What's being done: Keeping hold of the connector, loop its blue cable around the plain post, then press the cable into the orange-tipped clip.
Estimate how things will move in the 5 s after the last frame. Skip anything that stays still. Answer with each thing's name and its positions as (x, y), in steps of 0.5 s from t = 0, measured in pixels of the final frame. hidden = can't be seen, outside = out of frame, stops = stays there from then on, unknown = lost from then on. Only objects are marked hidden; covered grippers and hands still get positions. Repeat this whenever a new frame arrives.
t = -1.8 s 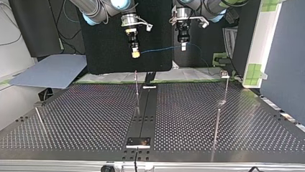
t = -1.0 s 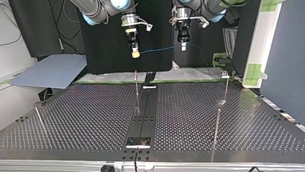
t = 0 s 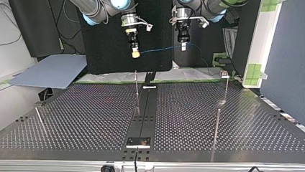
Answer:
blue cable with connector: (182, 47) (182, 47) (182, 47) (182, 47) (182, 47) (182, 47) (182, 47) (182, 46) (183, 47) (183, 47) (177, 55)
robot's left gripper: (184, 50) (184, 50) (184, 50) (184, 50) (184, 50) (184, 50) (184, 50) (184, 50) (189, 52) (189, 51) (186, 58)
robot's right gripper: (136, 55) (136, 55) (136, 55) (136, 55) (136, 55) (136, 55) (135, 54) (135, 49) (135, 49) (135, 49) (121, 52)

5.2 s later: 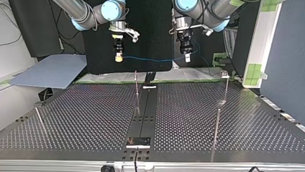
blue cable with connector: (174, 59) (175, 76) (178, 93) (185, 105) (193, 120) (200, 130) (207, 133) (211, 129) (214, 125) (212, 126) (209, 124)
robot's left gripper: (188, 61) (191, 67) (197, 74) (211, 82) (220, 97) (233, 117) (238, 127) (247, 132) (256, 134) (250, 134) (239, 126)
robot's right gripper: (119, 58) (122, 73) (119, 87) (124, 96) (128, 102) (132, 106) (139, 110) (141, 110) (142, 109) (142, 109) (143, 104)

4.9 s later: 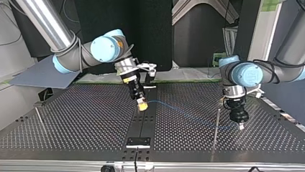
blue cable with connector: (210, 124) (207, 123) (206, 122) (205, 122) (204, 119) (202, 117) (201, 116) (199, 116) (198, 116) (199, 114) (199, 111)
robot's left gripper: (242, 129) (231, 123) (231, 122) (231, 122) (231, 122) (232, 122) (232, 122) (232, 122) (233, 122) (236, 122) (238, 121)
robot's right gripper: (143, 105) (146, 98) (151, 89) (154, 81) (151, 75) (146, 67) (136, 54) (126, 50) (126, 54) (123, 54) (119, 54)

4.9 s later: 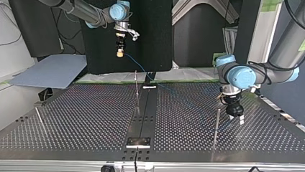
blue cable with connector: (199, 112) (199, 110) (198, 107) (198, 106) (198, 109) (197, 120) (197, 127) (197, 127) (197, 127) (199, 125) (199, 122)
robot's left gripper: (238, 121) (236, 120) (233, 118) (234, 119) (230, 119) (229, 110) (226, 98) (224, 96) (223, 96) (234, 100) (239, 103)

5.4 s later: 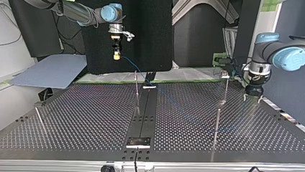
blue cable with connector: (199, 120) (197, 104) (197, 103) (197, 102) (198, 103) (198, 104) (199, 106) (199, 110) (199, 116) (199, 123) (199, 121)
robot's left gripper: (253, 101) (235, 97) (229, 102) (232, 107) (239, 114) (244, 114) (245, 113) (248, 117) (244, 107) (246, 99) (244, 97)

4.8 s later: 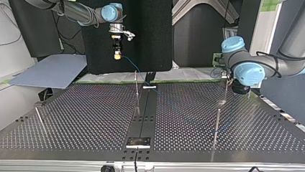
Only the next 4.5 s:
blue cable with connector: (199, 125) (198, 116) (197, 117) (196, 113) (195, 109) stops
robot's left gripper: (244, 96) (239, 98) (225, 91) (221, 87) (218, 88) (219, 92) (219, 89) (221, 86) (236, 87) (251, 92)

